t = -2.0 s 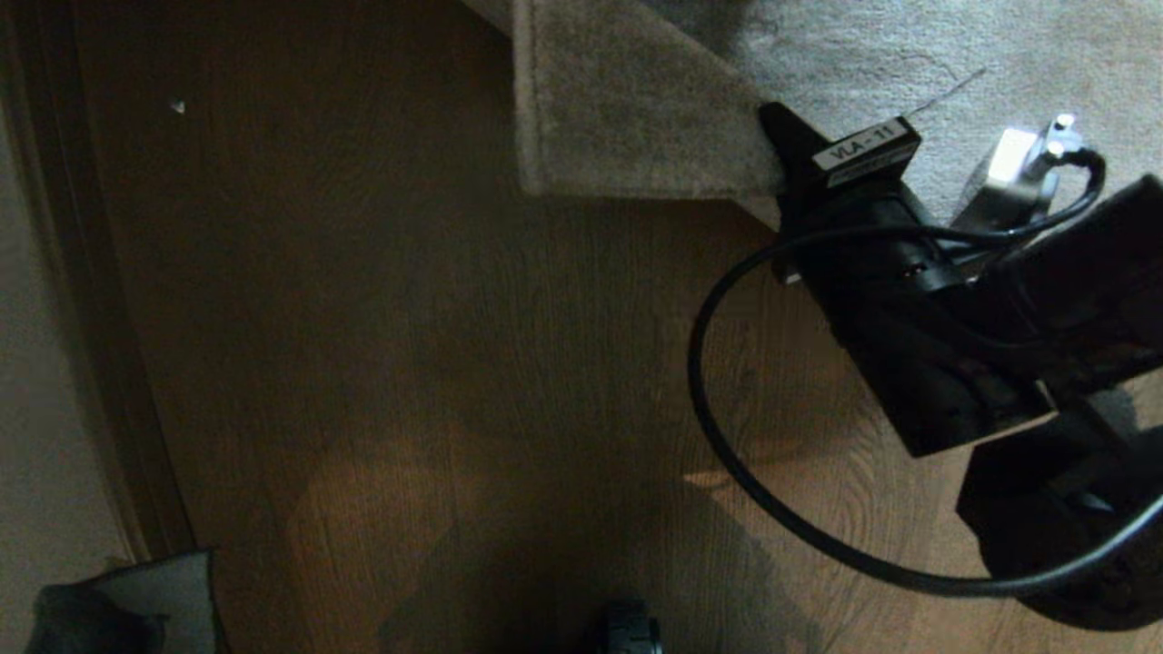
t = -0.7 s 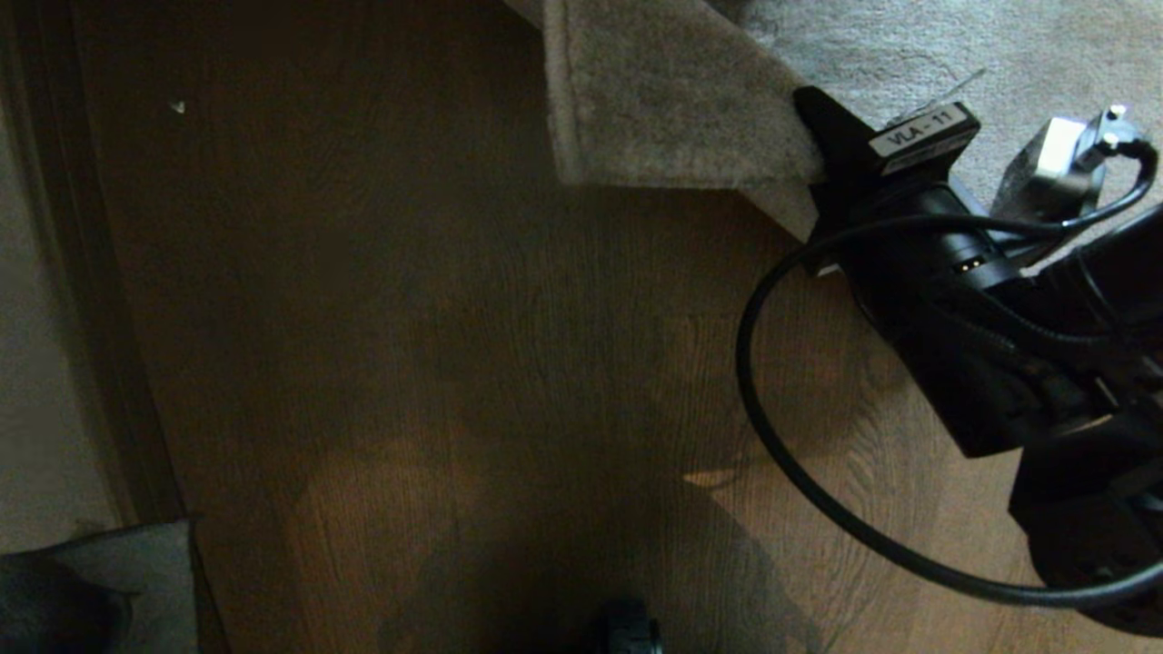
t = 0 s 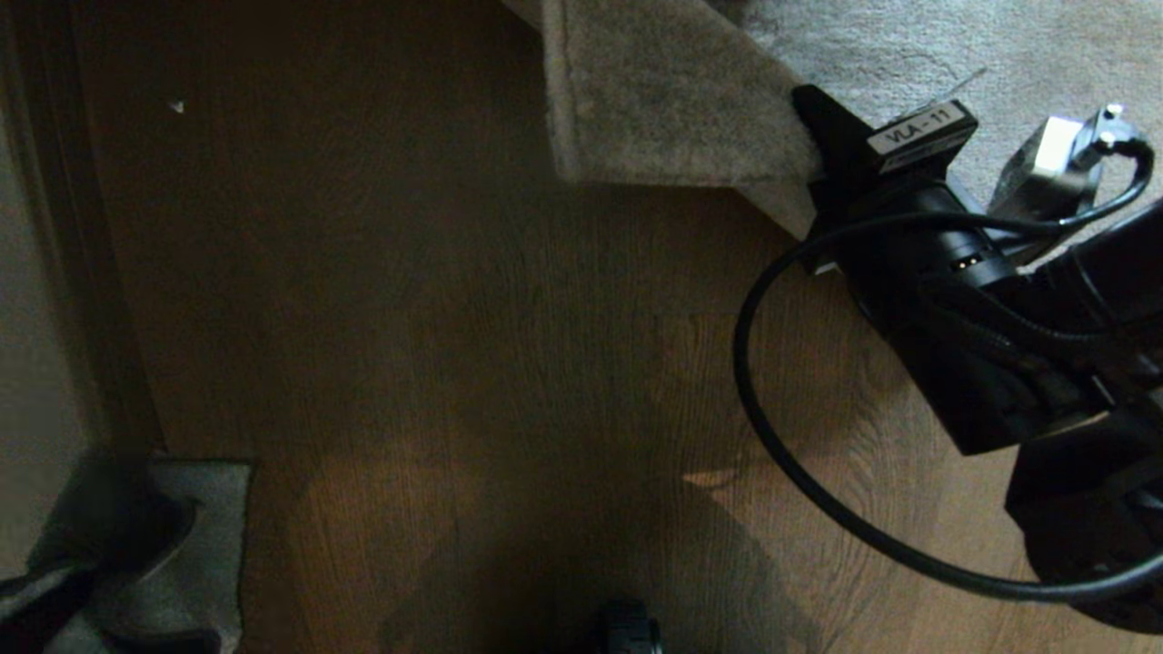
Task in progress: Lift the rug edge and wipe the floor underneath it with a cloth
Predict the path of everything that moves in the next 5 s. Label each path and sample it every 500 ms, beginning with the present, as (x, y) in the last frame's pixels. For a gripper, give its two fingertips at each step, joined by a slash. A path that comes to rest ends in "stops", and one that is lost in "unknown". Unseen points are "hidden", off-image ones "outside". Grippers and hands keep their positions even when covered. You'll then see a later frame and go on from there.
grey-green cloth: (138, 554) (261, 540) (413, 485) (548, 418) (592, 367) (594, 315) (559, 263) (523, 214) (482, 234) (515, 386) (607, 357)
robot's left gripper: (67, 582)/(74, 583) (235, 524)/(240, 526) (402, 478)/(406, 480) (543, 408)/(547, 410) (585, 356)/(589, 357) (599, 305)/(604, 305) (567, 258)/(571, 257) (512, 193)/(516, 191) (458, 214)/(462, 213) (503, 380)/(507, 380) (605, 341)/(609, 340)
robot's right gripper: (771, 106)/(768, 120) (761, 112)/(759, 125) (783, 110)/(781, 123) (801, 109)/(799, 121) (813, 109)/(811, 122) (809, 116)/(807, 128) (804, 122)/(803, 133) stops

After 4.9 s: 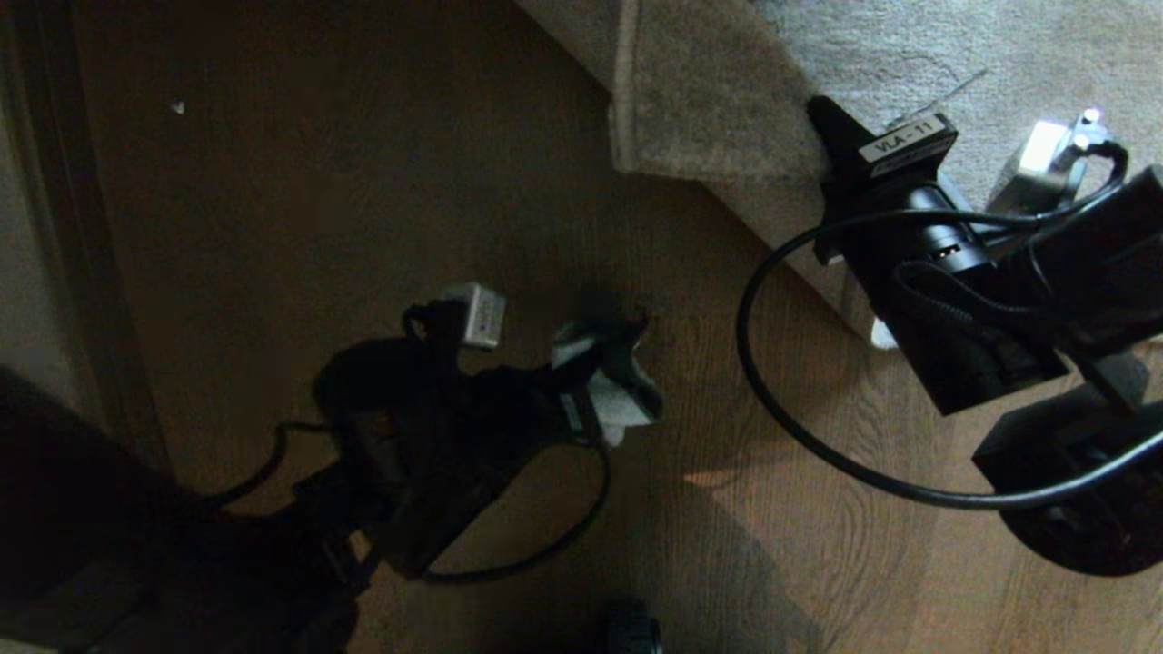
grey-green cloth: (603, 369) (626, 282) (540, 236) (459, 205) (454, 310) (548, 366) (658, 340) (648, 295) (584, 281) (528, 291) (471, 301)
robot's left gripper: (592, 356)/(597, 355) (621, 273)/(625, 272) (514, 226)/(518, 224) (426, 189)/(430, 187) (405, 288)/(409, 287) (523, 378)/(528, 379) (683, 325)/(688, 326) (642, 288)/(646, 288) (563, 230)/(567, 229) (500, 185)/(504, 183) (452, 229)/(456, 228)
robot's right gripper: (797, 124)/(795, 135) (804, 126)/(802, 137) (809, 127)/(808, 138) (811, 126)/(809, 138) (803, 134)/(801, 145) (807, 133)/(806, 144) (832, 123)/(830, 134) stops

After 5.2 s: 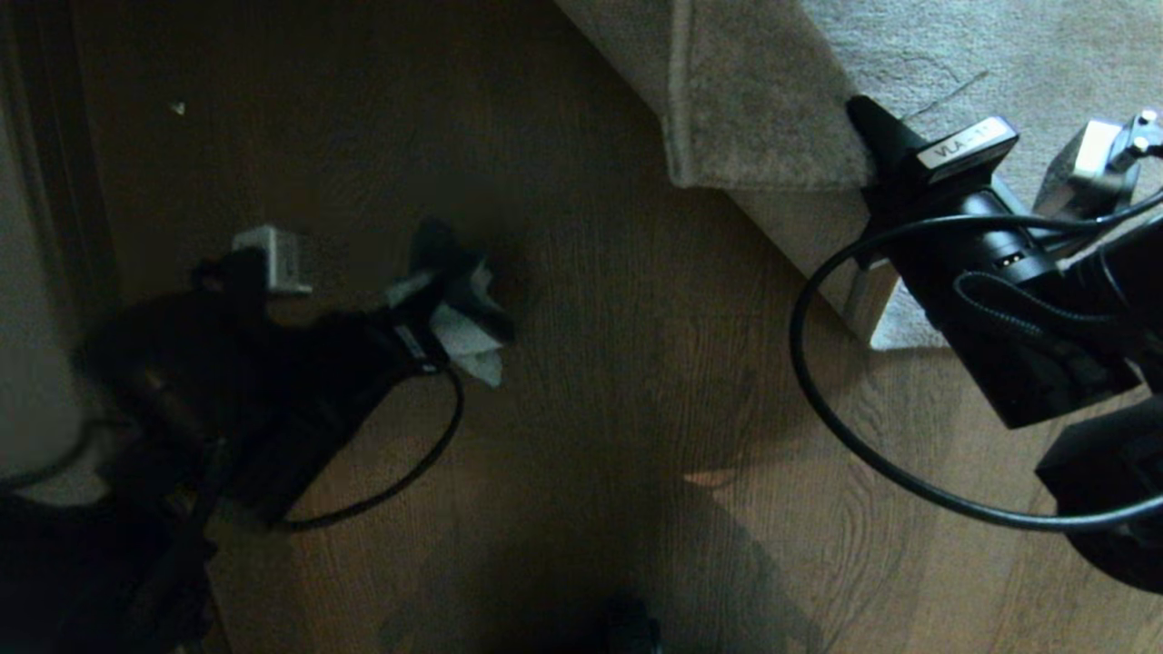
grey-green cloth: (449, 305) (553, 338) (657, 372) (661, 324) (579, 272) (491, 221) (394, 231) (326, 299) (266, 404) (213, 468) (179, 520)
robot's left gripper: (437, 289)/(441, 288) (532, 384)/(537, 384) (653, 378)/(658, 379) (661, 314)/(665, 314) (546, 255)/(549, 255) (464, 208)/(468, 207) (374, 222)/(378, 221) (304, 289)/(308, 288) (249, 412)/(254, 411) (173, 440)/(180, 439) (141, 529)/(148, 529)
robot's right gripper: (835, 126)/(832, 138) (847, 122)/(844, 133) (860, 123)/(858, 134) (866, 123)/(864, 134) (867, 123)/(864, 134) (868, 126)/(865, 137) (872, 135)/(869, 146) (863, 128)/(859, 140) (857, 130)/(854, 141) stops

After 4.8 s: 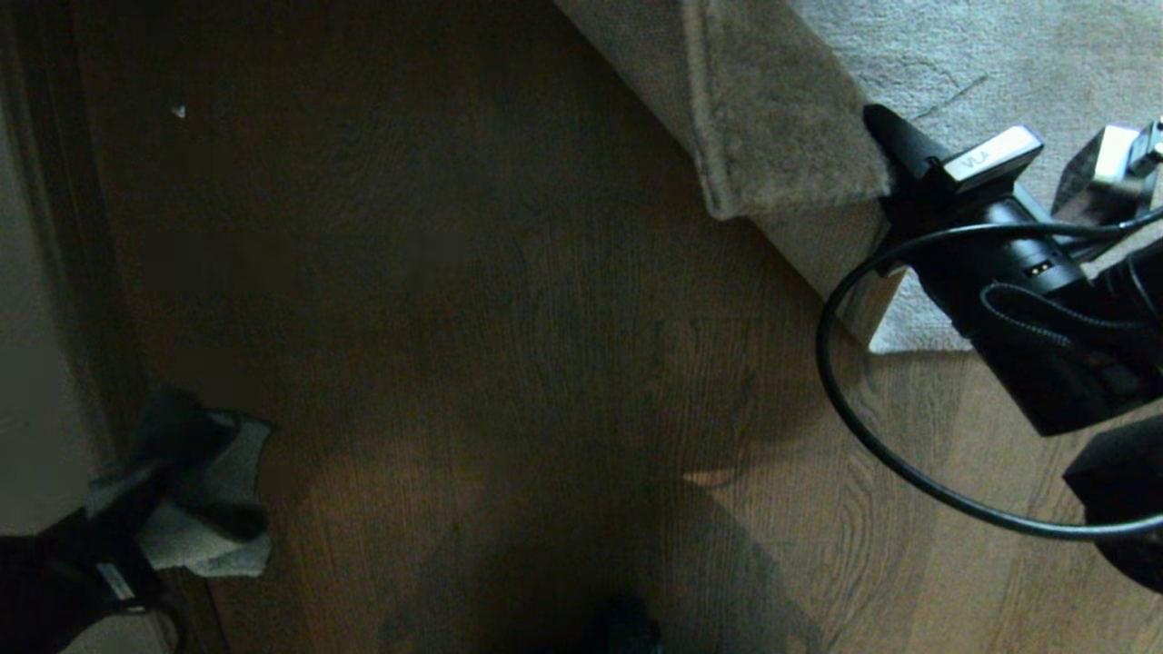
grey rug: (909, 149) (909, 149) (909, 149) (909, 149) (906, 149) (903, 149) (902, 150) (900, 151) (883, 154) (870, 156) (843, 151)
grey-green cloth: (185, 487) (169, 571) (149, 626) (135, 626) stops
robot's left gripper: (154, 481)/(161, 480) (120, 609)/(127, 609) outside outside stops
robot's right gripper: (852, 133)/(849, 144) (854, 131)/(851, 143) (852, 134)/(849, 145) (851, 135)/(847, 146) (841, 142)/(839, 153) (840, 143)/(838, 154) (839, 144)/(837, 155) (830, 147)/(828, 158) (797, 154)/(795, 165) (780, 160)/(778, 171) (764, 163)/(758, 202)

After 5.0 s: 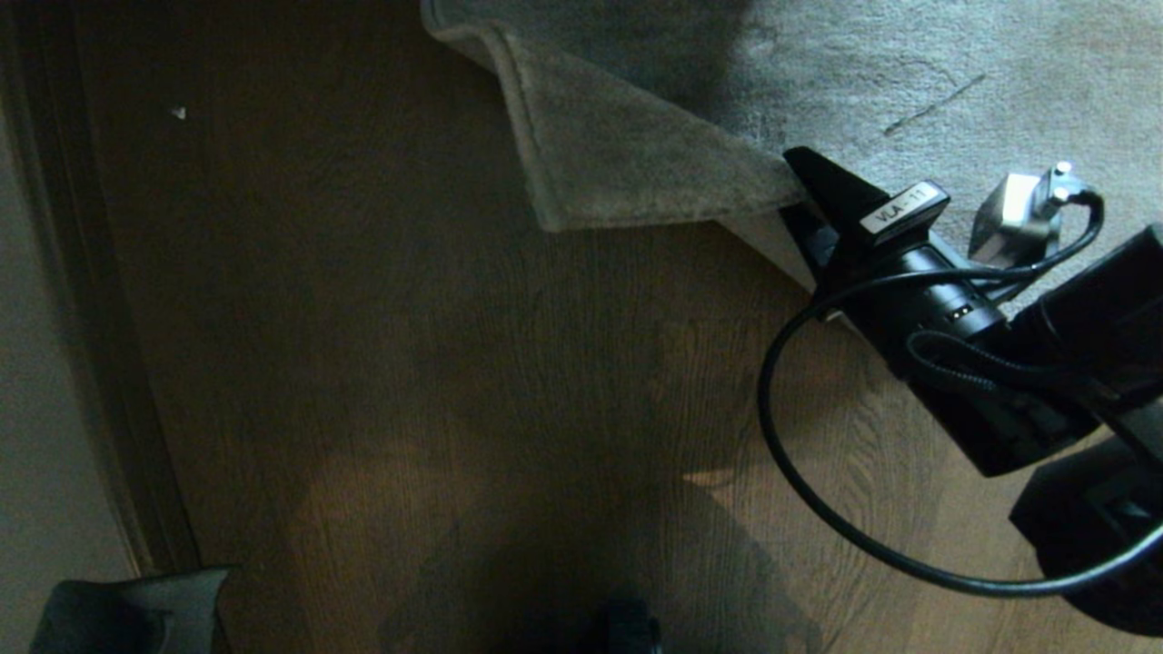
grey rug: (843, 151) (824, 159) (806, 168) stops
robot's right gripper: (764, 163)/(758, 202) (746, 171)/(739, 238) (704, 212)/(706, 283) (655, 280)/(677, 340) (632, 320)/(663, 373) (646, 360)/(664, 386) (670, 372)/(671, 373) (689, 340)/(690, 341) (673, 327)/(673, 328) (663, 339)/(664, 340) (664, 345)/(665, 346)

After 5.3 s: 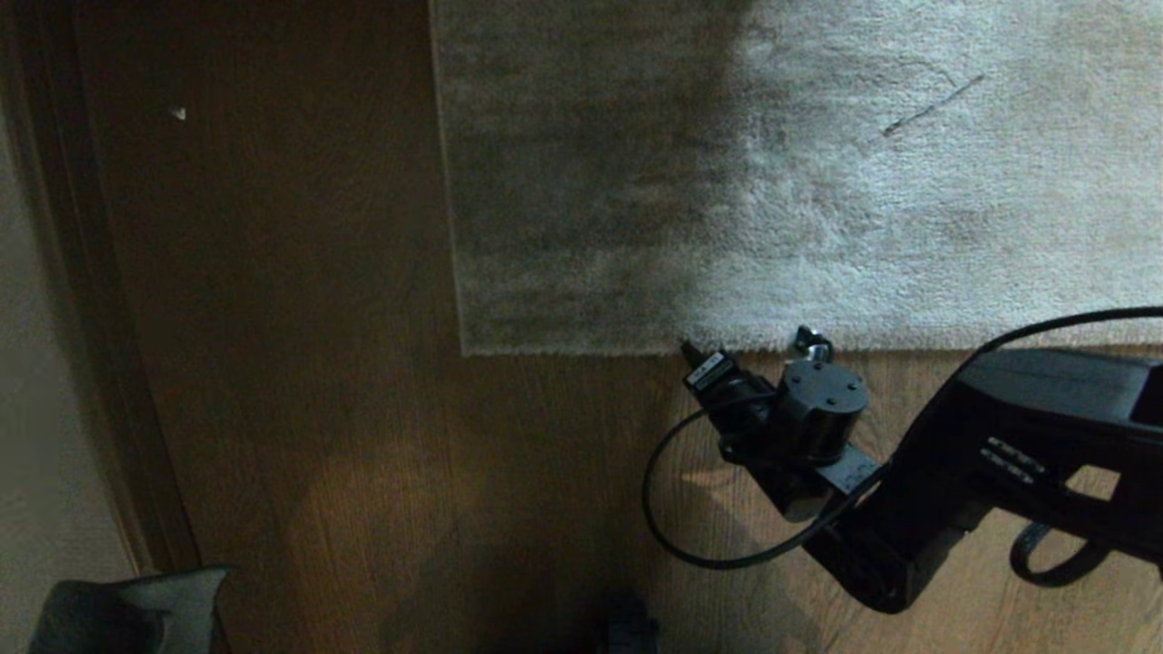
robot's right gripper: (666, 349)/(667, 350) (682, 309)/(683, 310) (672, 287)/(673, 288) (627, 297)/(627, 298) (608, 327)/(609, 328) (608, 336)/(608, 337) (621, 312)/(622, 313) (679, 323)/(680, 324) (800, 358)/(802, 359) (922, 395)/(924, 395) (1077, 367)/(1080, 367)

